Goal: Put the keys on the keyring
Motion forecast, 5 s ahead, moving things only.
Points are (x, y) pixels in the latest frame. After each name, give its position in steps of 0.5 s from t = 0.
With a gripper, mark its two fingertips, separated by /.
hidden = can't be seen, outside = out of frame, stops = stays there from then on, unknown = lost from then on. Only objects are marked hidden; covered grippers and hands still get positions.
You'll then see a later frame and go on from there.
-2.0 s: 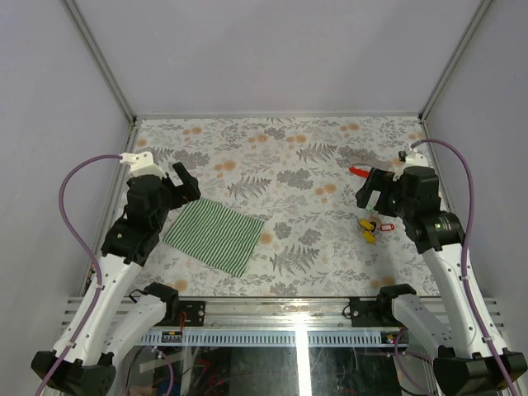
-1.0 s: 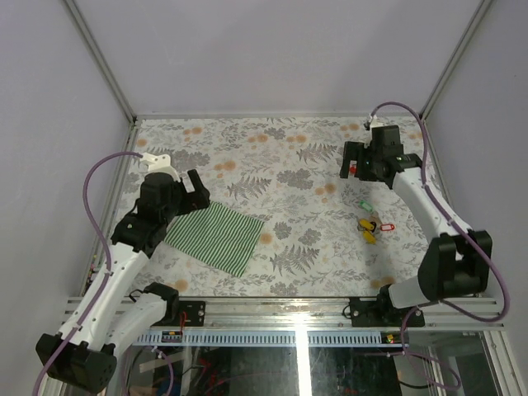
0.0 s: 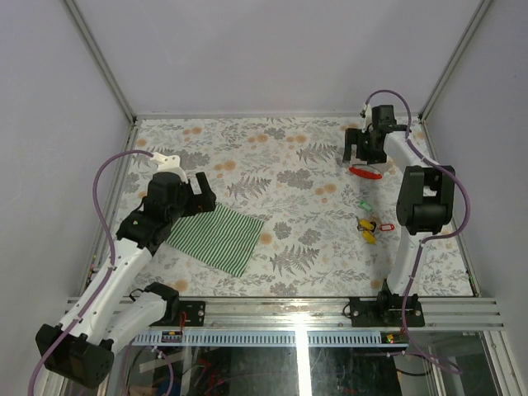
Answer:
metal keyring holder with red handle: (368, 167) (368, 167) (368, 167) (368, 168) (367, 170) (361, 177) (338, 187) (336, 187) (335, 187) (330, 192) (305, 219)
robot's right gripper: (344, 162)/(367, 163) (344, 166)/(366, 167) (344, 169)/(366, 171) (347, 169)/(369, 170) (348, 171)/(369, 172) (342, 178)/(362, 180) (316, 189)/(334, 188) (320, 192)/(337, 190) (322, 195)/(332, 193) (319, 200)/(326, 199) (297, 228)/(303, 226)

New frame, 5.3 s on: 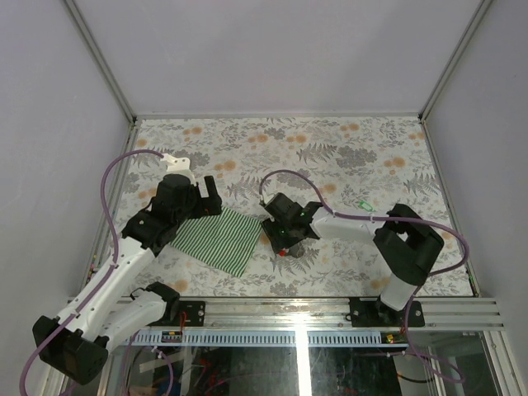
robot's left gripper: (191, 202)/(220, 199) (192, 201)/(221, 198) (206, 205)/(233, 206) (266, 229)/(286, 239) (291, 242)/(303, 251) (296, 247)/(305, 255) (298, 249)/(305, 256) (300, 253)/(306, 258) (303, 254)/(306, 257) (305, 254)/(305, 254) (300, 251)/(302, 253)
robot's right gripper: (275, 249)/(287, 242) (290, 238)/(309, 232) (307, 250)/(326, 249) (318, 232)/(331, 236) (333, 227)/(344, 231) (335, 227)/(345, 231) (334, 227)/(345, 231) (334, 227)/(344, 231) (334, 227)/(344, 231) (333, 228)/(344, 231) (331, 233)/(342, 237)

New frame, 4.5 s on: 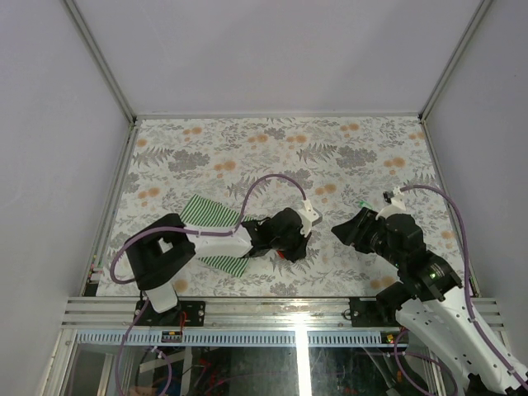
metal keyring holder with red handle: (288, 239) (287, 238) (287, 238) (287, 238) (287, 238) (287, 238) (288, 237) (287, 231) (287, 226) (278, 220) (267, 219)
robot's left gripper: (306, 254)/(306, 254) (298, 249)/(300, 251) (268, 220)/(276, 223) (263, 216)/(273, 221) (262, 218)/(272, 222) (262, 218)/(272, 222) (262, 218)/(272, 222) (265, 199)/(277, 207) (269, 186)/(280, 198) (264, 185)/(272, 202) (256, 191)/(259, 203)
robot's right gripper: (333, 228)/(344, 232) (330, 235)/(341, 238) (302, 256)/(312, 257) (300, 261)/(308, 263) (299, 258)/(306, 259) (300, 257)/(305, 258) (303, 258)/(303, 258) (301, 231)/(301, 231) (294, 212)/(294, 212) (286, 211)/(286, 211) (269, 201)/(269, 201)

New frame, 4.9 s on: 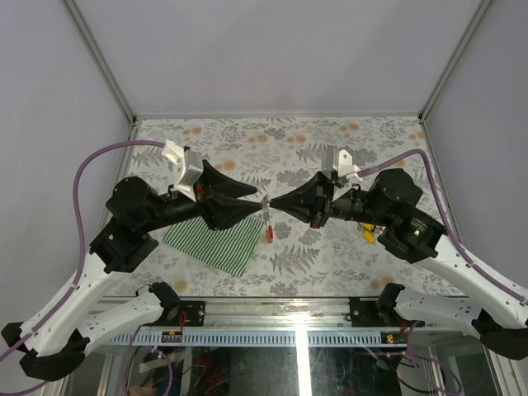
robot's left gripper: (258, 190)/(262, 203) (247, 194)/(249, 206) (250, 187)/(251, 201) (253, 186)/(254, 200) (264, 187)/(265, 198) (265, 190)/(265, 198) (266, 191)/(266, 197) (266, 192)/(266, 197) (268, 193)/(268, 195) (269, 193)/(269, 194) (271, 198)/(271, 199)
robot's right gripper: (270, 201)/(270, 201) (265, 200)/(265, 200) (270, 192)/(270, 192) (270, 191)/(270, 191) (270, 190)/(270, 190) (270, 190)/(270, 190) (270, 190)/(270, 190) (270, 190)/(270, 190) (270, 190)/(270, 190) (270, 191)/(270, 191) (276, 203)/(277, 195)

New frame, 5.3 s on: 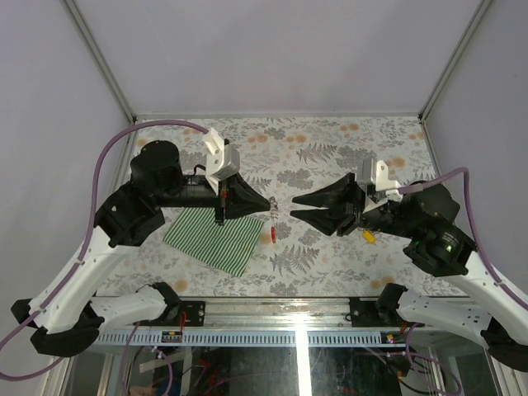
metal keyring holder with red handle: (273, 220) (273, 234) (272, 246) (270, 245) (270, 247) (269, 246) (270, 239) (274, 235) (278, 235) (282, 241) (289, 251)
robot's left gripper: (270, 205)/(270, 205) (273, 216)/(273, 216) (269, 222)/(269, 222) (269, 225)/(269, 225) (269, 225)/(269, 225) (268, 226)/(268, 226) (258, 215)/(258, 223) (263, 211)/(264, 218) (264, 209)/(265, 219) (265, 216)/(265, 228) (269, 217)/(269, 227)
robot's right gripper: (290, 210)/(292, 198) (277, 219)/(279, 205) (276, 226)/(277, 214) (272, 228)/(272, 218) (271, 226)/(271, 220) (270, 226)/(270, 226) (273, 226)/(273, 226) (274, 213)/(274, 213) (277, 212)/(277, 212) (290, 220)/(290, 220) (295, 228)/(295, 228)

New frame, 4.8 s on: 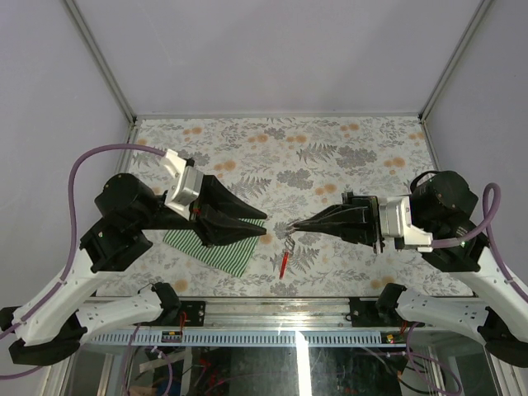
metal keyring holder with red handle: (286, 251) (294, 251) (316, 248) (323, 247) (337, 250) (338, 246) (332, 245) (328, 244) stops
robot's left gripper: (268, 217)/(267, 228) (274, 209)/(274, 219) (290, 196)/(295, 203) (309, 198)/(315, 201) (348, 216)/(354, 220) (362, 215)/(373, 221) (368, 222)/(379, 228) (378, 224)/(387, 230) (385, 218)/(395, 223) stops
robot's right gripper: (295, 225)/(295, 225) (295, 227)/(295, 227) (317, 231)/(317, 231) (339, 229)/(339, 229) (344, 225)/(344, 225) (341, 224)/(341, 224) (339, 224)/(339, 224) (339, 225)/(339, 225) (335, 224)/(335, 224) stops

